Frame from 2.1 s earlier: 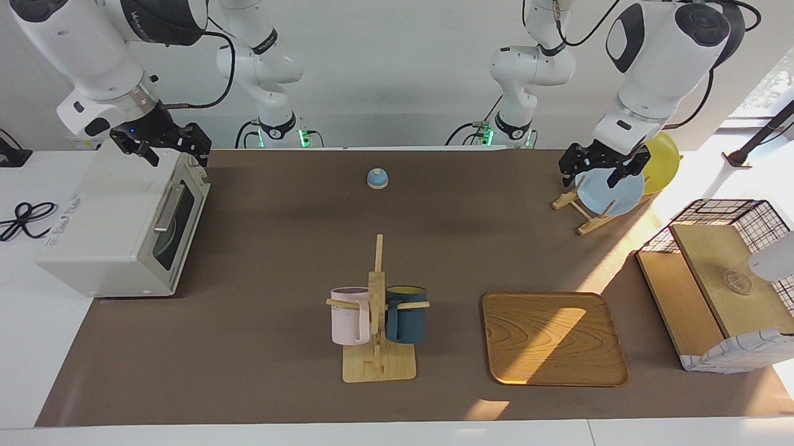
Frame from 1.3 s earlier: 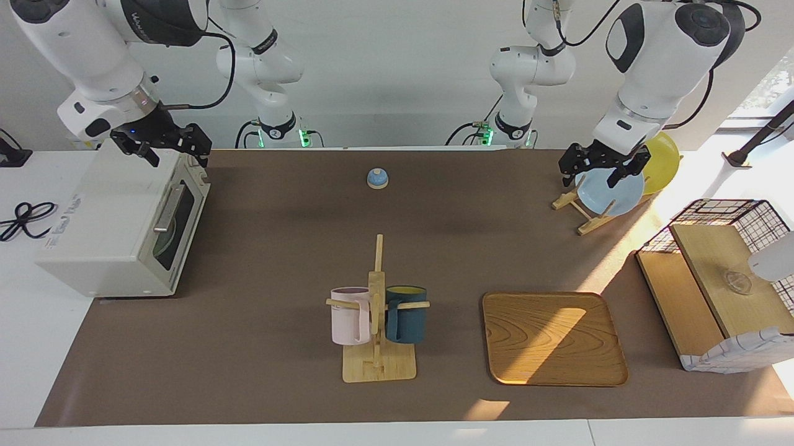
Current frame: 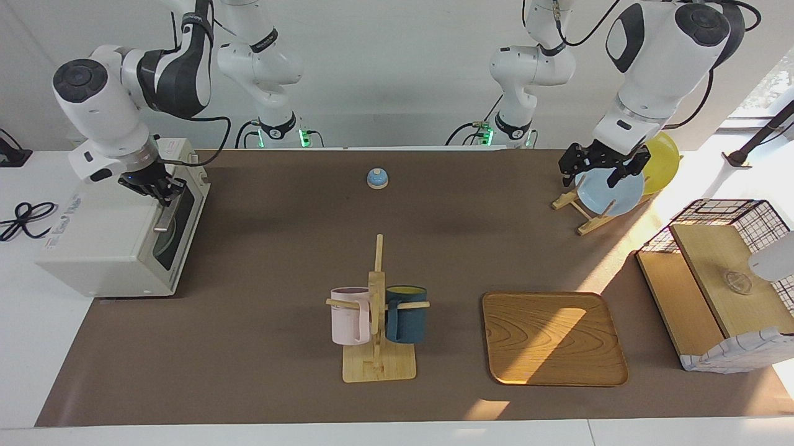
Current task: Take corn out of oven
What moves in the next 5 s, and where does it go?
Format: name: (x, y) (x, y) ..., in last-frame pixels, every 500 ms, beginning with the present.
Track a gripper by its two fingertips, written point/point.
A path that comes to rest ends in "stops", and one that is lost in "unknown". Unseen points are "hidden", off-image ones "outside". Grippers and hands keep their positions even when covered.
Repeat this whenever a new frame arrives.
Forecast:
oven door with glass window: (177, 227) (177, 227) (182, 227) (200, 231) (216, 240) (213, 238) (207, 233) (214, 238) (218, 244) stops
pale green plate: hidden hidden hidden (157, 234) (170, 235) (168, 235) (163, 234) (169, 235) (175, 237) stops
yellow corn cob: hidden hidden hidden (155, 232) (168, 233) (166, 232) (159, 230) (168, 232) (177, 233) stops
robot's right gripper: (166, 203)/(166, 203) (168, 208)/(168, 208) (183, 211)/(184, 211) (224, 225)/(225, 225) (251, 247)/(251, 247) (250, 246)/(258, 247) (231, 232)/(249, 234) (244, 243)/(258, 244) (254, 244)/(262, 245) (279, 241)/(288, 242) (217, 229)/(230, 231)

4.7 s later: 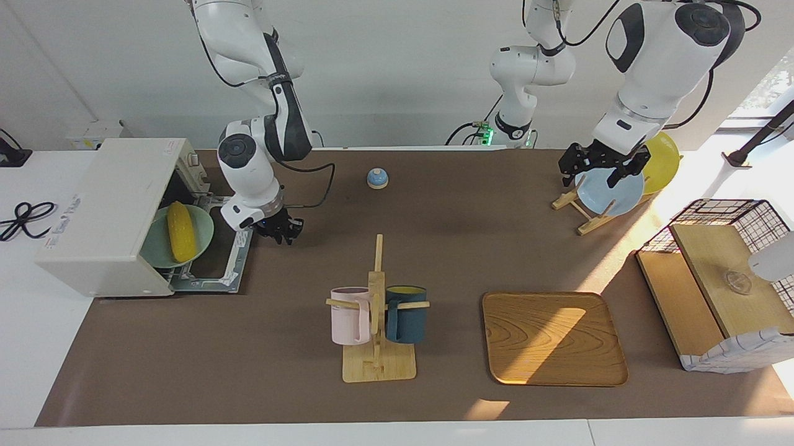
pale green plate: (176, 237) (176, 237) (177, 237) (182, 237) (209, 236) (285, 232) (344, 238) (362, 241) stops
yellow corn cob: (181, 232) (181, 232) (181, 232) (181, 232) (202, 232) (275, 229) (335, 232) (360, 237) stops
robot's left gripper: (569, 183)/(610, 184) (569, 183)/(610, 184) (569, 183)/(610, 184) (569, 183)/(610, 184) (569, 183)/(610, 184) (569, 183)/(610, 184) (569, 183)/(610, 184) (569, 183)/(610, 184) (567, 183)/(608, 184) (511, 183)/(552, 188) (431, 190)/(468, 197)
robot's right gripper: (263, 237)/(274, 237) (209, 226)/(223, 229) (199, 228)/(212, 229) (202, 230)/(203, 230) (237, 228)/(238, 228) (329, 228)/(330, 228) (391, 242)/(392, 242) (394, 241)/(401, 243) (323, 234)/(334, 237) (280, 242)/(280, 242) (254, 244)/(254, 244)

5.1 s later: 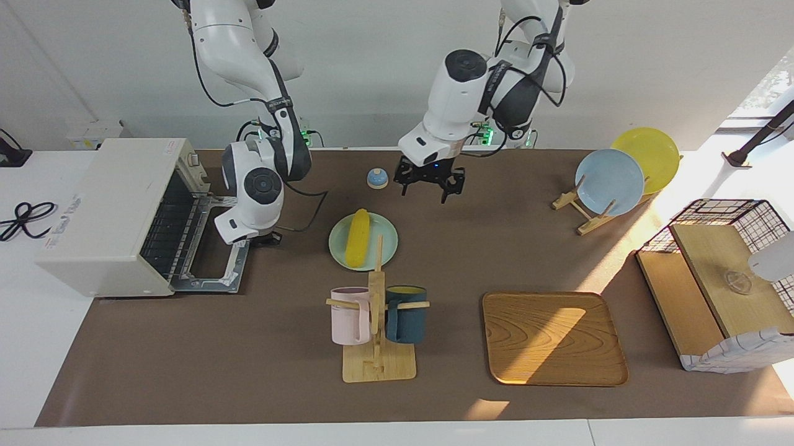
oven door with glass window: (218, 244) (216, 242) (207, 233) (187, 228) (178, 227) stops
yellow corn cob: (359, 238) (359, 238) (359, 238) (359, 238) (360, 239) (389, 240) (447, 251) (523, 294) (559, 332) (561, 342) (555, 342)
robot's left gripper: (406, 195)/(442, 202) (355, 214)/(388, 221) (341, 236)/(374, 242) (340, 236)/(372, 242) (348, 240)/(367, 244) (368, 241)/(387, 242) (471, 260)/(492, 261) (537, 310)/(558, 309) (553, 343)/(574, 342) (551, 343)/(577, 342) (555, 324)/(594, 322)
robot's right gripper: (253, 244)/(254, 244) (249, 241)/(250, 241) (210, 213)/(210, 213) (180, 204)/(180, 204) (167, 199)/(175, 200) (160, 163)/(202, 167) stops

